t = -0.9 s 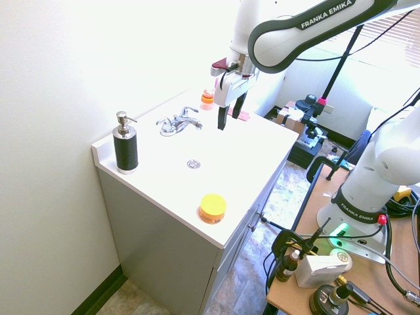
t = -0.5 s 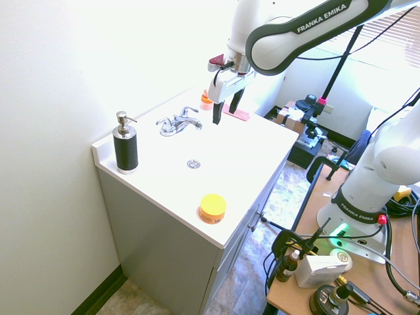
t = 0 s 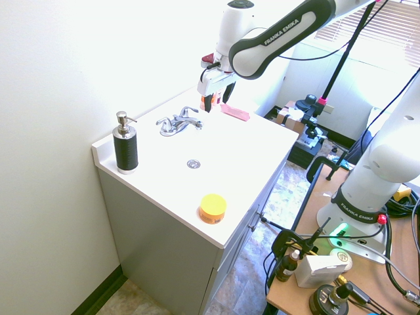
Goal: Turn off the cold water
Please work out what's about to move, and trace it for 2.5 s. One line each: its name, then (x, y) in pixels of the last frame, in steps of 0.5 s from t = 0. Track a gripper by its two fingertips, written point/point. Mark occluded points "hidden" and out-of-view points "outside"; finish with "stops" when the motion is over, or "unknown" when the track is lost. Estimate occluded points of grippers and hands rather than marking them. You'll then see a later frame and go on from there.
robot gripper: (208, 112)/(224, 102) (197, 110)/(214, 101) (196, 113)/(213, 104) (196, 113)/(212, 104) (196, 108)/(212, 99) (196, 105)/(213, 96)

